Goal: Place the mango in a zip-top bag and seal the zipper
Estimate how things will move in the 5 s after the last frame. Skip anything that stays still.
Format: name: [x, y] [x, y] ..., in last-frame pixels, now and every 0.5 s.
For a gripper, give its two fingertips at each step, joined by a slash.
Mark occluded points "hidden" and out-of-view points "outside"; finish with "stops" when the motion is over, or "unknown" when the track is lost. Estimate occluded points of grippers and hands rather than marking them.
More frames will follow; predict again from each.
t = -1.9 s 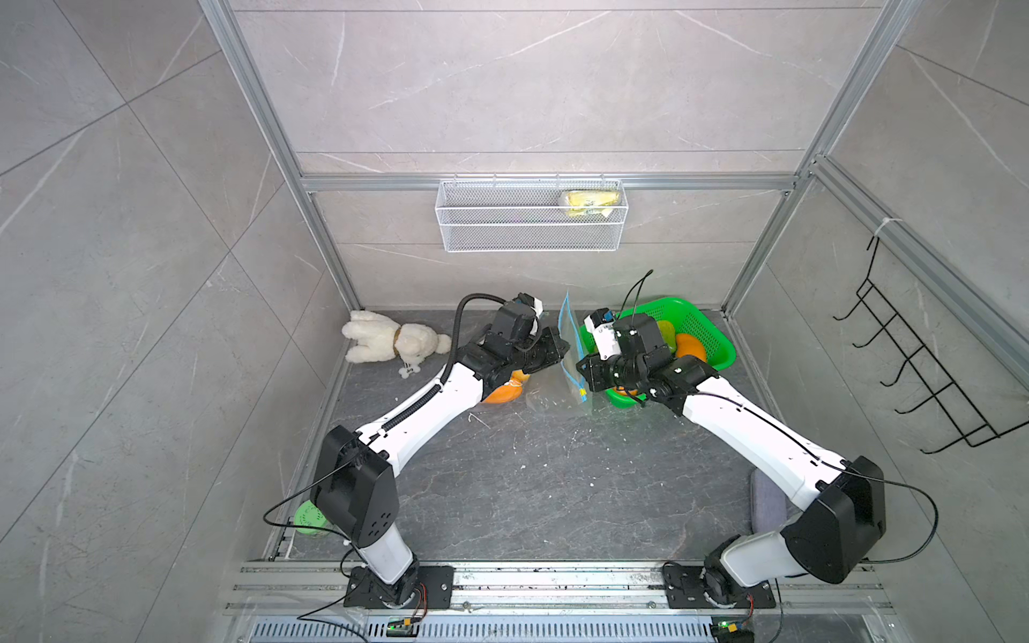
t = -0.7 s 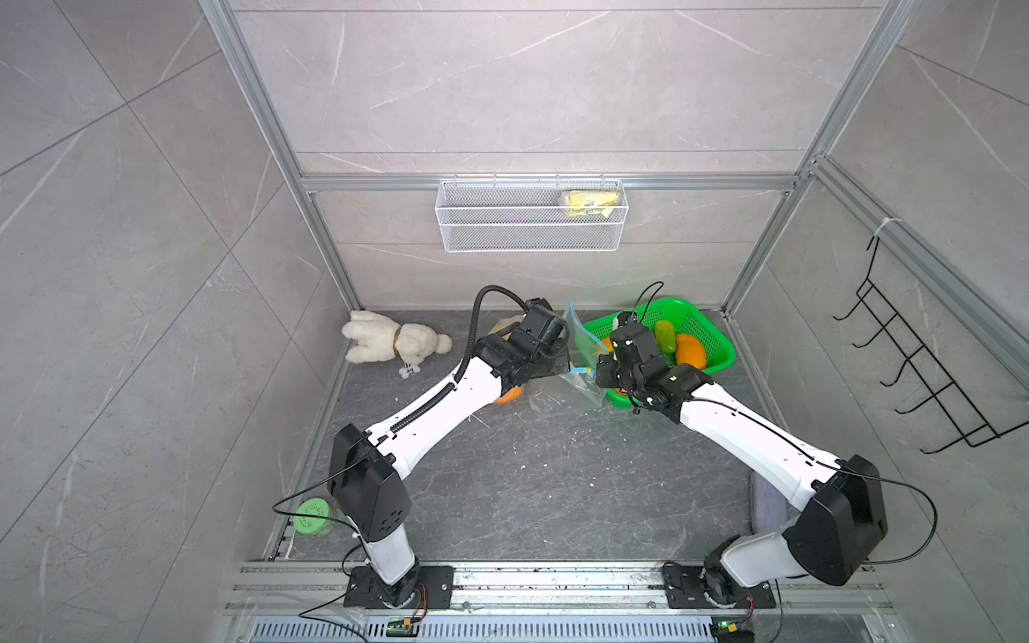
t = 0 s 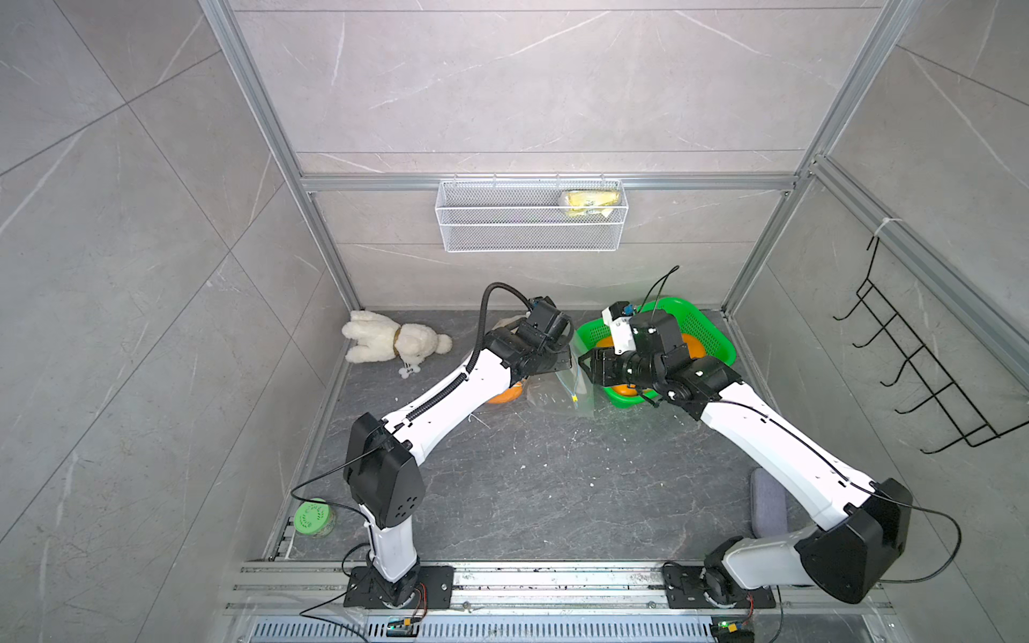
large orange mango: [621, 375] [621, 375] [621, 375] [619, 376] [592, 344] [590, 354] [589, 365] [616, 371] [616, 383] stops
robot's right gripper: [580, 360]/[602, 358] [611, 356]/[640, 365] [605, 372]/[639, 375] [613, 377]/[628, 377] [587, 343]/[602, 341] [570, 358]/[585, 358] [567, 363]/[585, 365] [610, 365]/[630, 368] [603, 359]/[631, 360] [558, 373]/[570, 370] [555, 372]/[570, 369]

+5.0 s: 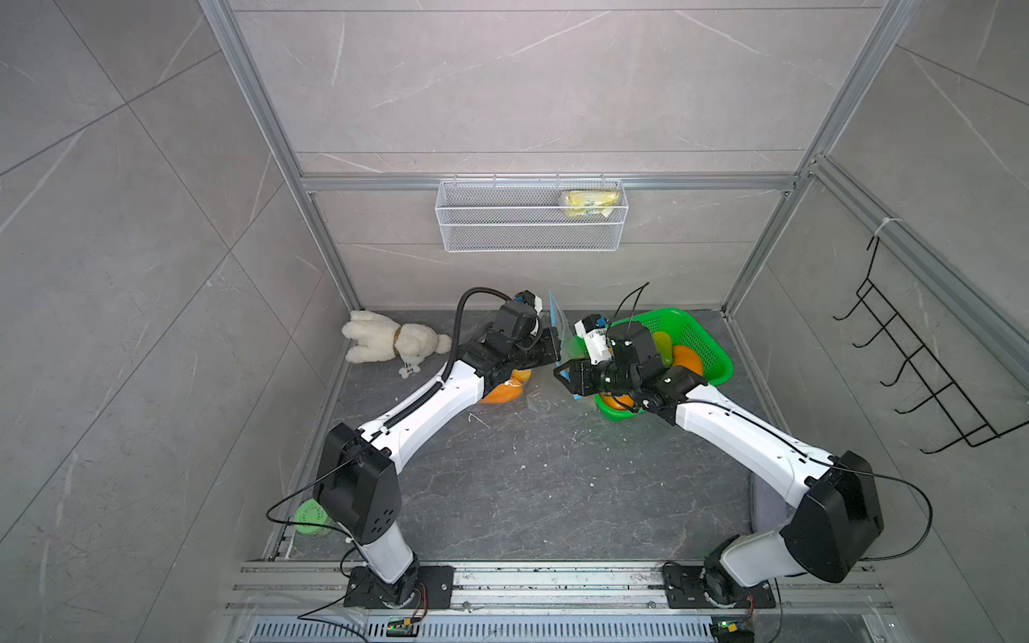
clear zip-top bag with blue zipper: [559, 354] [558, 356] [557, 358] [557, 359] [556, 360] [556, 356] [556, 353] [557, 352] [556, 348] [552, 330] [550, 327]
robot's left gripper: [566, 343]/[566, 343] [559, 350]/[559, 350] [559, 350]/[559, 350] [559, 350]/[559, 350] [553, 356]/[553, 356] [555, 351]/[555, 351] [556, 342]/[556, 342] [557, 343]/[557, 343] [553, 346]/[553, 345] [527, 337]/[527, 337] [519, 350]/[519, 350]
robot's right gripper: [555, 372]/[570, 369] [558, 358]/[577, 356] [550, 348]/[570, 348] [553, 343]/[558, 343] [558, 353]/[574, 351] [545, 360]/[560, 358] [550, 368]/[565, 366] [555, 363]/[568, 361] [566, 347]/[567, 347] [580, 327]/[581, 327] [576, 331]/[577, 331]

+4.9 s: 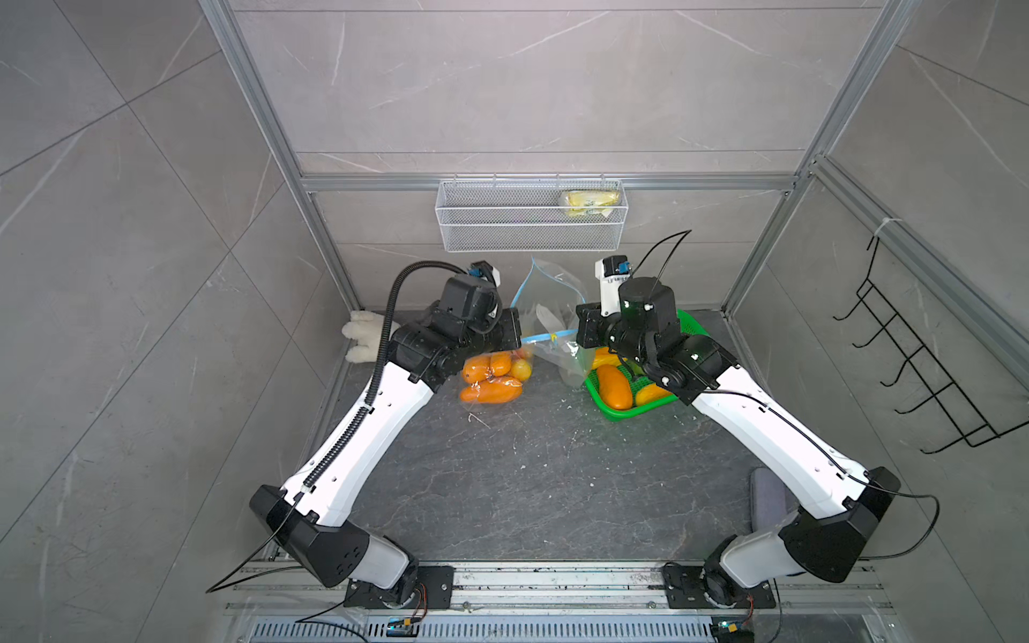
clear zip-top bag with blue zipper: [551, 320] [543, 357] [551, 363] [555, 358] [557, 364] [557, 364] [551, 344] [556, 345] stops
large orange mango: [614, 387] [614, 387] [614, 387] [614, 387] [614, 387] [614, 387] [614, 387] [614, 387] [614, 387] [613, 380] [608, 345]
robot's left gripper: [517, 324]/[517, 324] [506, 359]/[510, 358] [504, 370]/[530, 364] [527, 369]/[548, 363] [533, 370]/[542, 368] [538, 367]/[539, 367] [541, 331]/[541, 331] [548, 341]/[548, 341] stops
robot's right gripper: [578, 309]/[579, 309] [568, 355]/[569, 355] [562, 364]/[563, 364] [562, 361]/[563, 361] [564, 363]/[565, 363] [564, 363]/[565, 363] [544, 357]/[561, 355] [607, 350]/[634, 352] [597, 387]/[629, 383] [600, 390]/[626, 385] [609, 350]/[626, 349]

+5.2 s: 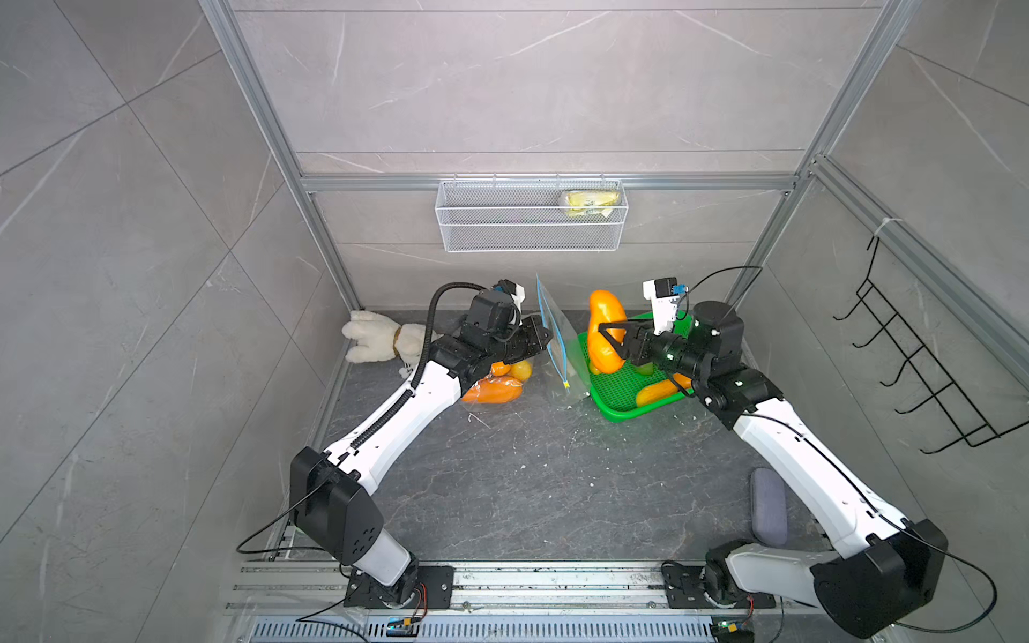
clear zip-top bag with blue zipper: [563, 346] [558, 342] [557, 338] [549, 331] [547, 336] [548, 343] [545, 343] [542, 341] stops
large orange mango: [606, 331] [561, 325] [563, 322] [558, 318] [558, 308] [557, 306] [554, 303] [550, 300] [546, 298] [564, 316] [588, 339]
robot's left gripper: [554, 333]/[554, 333] [551, 330]/[551, 330] [549, 327]/[549, 327] [543, 320]/[543, 320] [543, 316]/[543, 316] [544, 323]/[544, 323] [534, 328]/[534, 328] [527, 333]/[527, 333] [530, 330]/[530, 330] [527, 328]/[527, 328] [531, 318]/[531, 318]
robot's right gripper: [601, 327]/[615, 324] [559, 321]/[568, 317] [561, 322]/[574, 319] [552, 317]/[570, 314] [553, 299]/[575, 301] [549, 303]/[571, 305] [543, 307]/[566, 308] [546, 302]/[568, 301] [543, 297]/[558, 295] [545, 307]/[560, 308] [563, 325]/[584, 323]

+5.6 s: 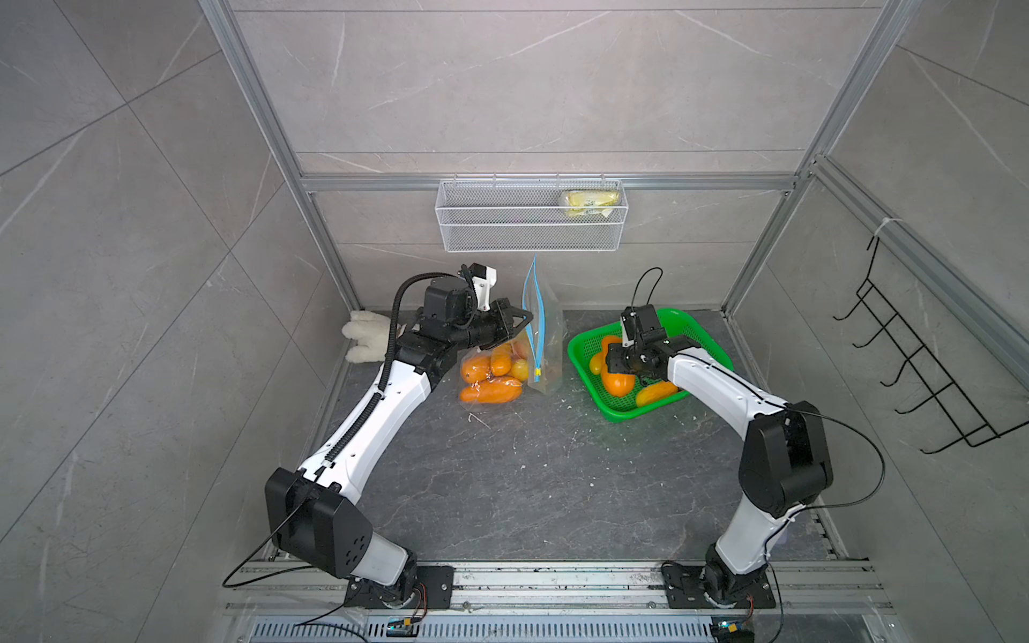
clear zip-top bag with blue zipper: [542, 330] [556, 337] [566, 339] [570, 343] [579, 349] [568, 357] [538, 371] [568, 373] [562, 368] stops
large orange mango: [617, 367] [615, 384] stops
robot's left gripper: [533, 317]/[533, 317] [561, 330]/[561, 330] [565, 329]/[565, 329] [555, 330]/[555, 330] [561, 337]/[561, 337] [539, 345]/[539, 345] [497, 359]/[498, 359] [541, 363]/[541, 363] stops
robot's right gripper: [609, 359]/[629, 360] [602, 351]/[636, 354] [564, 334]/[575, 335] [586, 337]/[587, 337] [623, 347]/[624, 347] [585, 353]/[587, 353] [561, 374]/[562, 374] [605, 385]/[609, 385] [594, 366]/[615, 364] [606, 374]/[636, 376] [600, 389]/[630, 388]

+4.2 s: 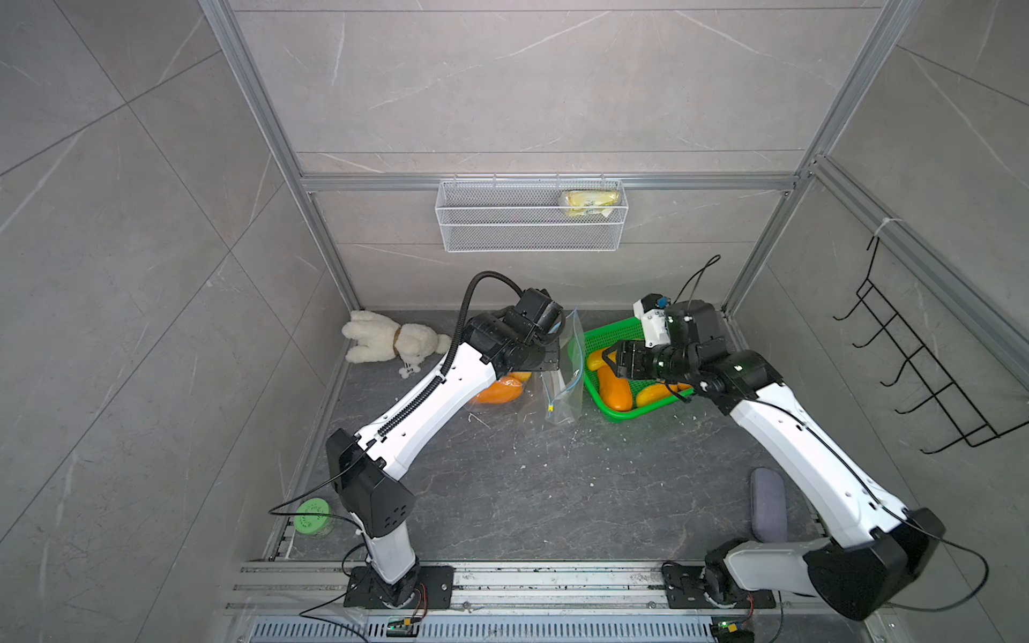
clear zip-top bag with blue zipper: [561, 368] [561, 368] [559, 368] [559, 367] [558, 365] [558, 363] [550, 349] stops
large orange mango: [614, 387] [614, 387] [614, 387] [599, 371] [583, 355] [568, 339] [547, 383] [539, 400] stops
small yellow-orange mango: [606, 358] [606, 358] [606, 358] hidden hidden hidden [608, 360] [608, 360] [608, 360] [605, 354] [615, 339]
robot's left gripper: [548, 354]/[548, 354] [547, 357]/[547, 357] [545, 356]/[545, 356] [549, 355]/[549, 355] [544, 353]/[545, 353] [543, 348]/[543, 348] [542, 332]/[542, 332] stops
robot's right gripper: [604, 355]/[630, 356] [601, 381]/[632, 382] [606, 388]/[624, 387] [617, 334]/[634, 335] [563, 331]/[578, 330] [561, 337]/[578, 333] [560, 324]/[590, 312] [620, 322]/[652, 328] [599, 353]/[624, 367] [603, 348]/[615, 357] [614, 335]/[622, 340]

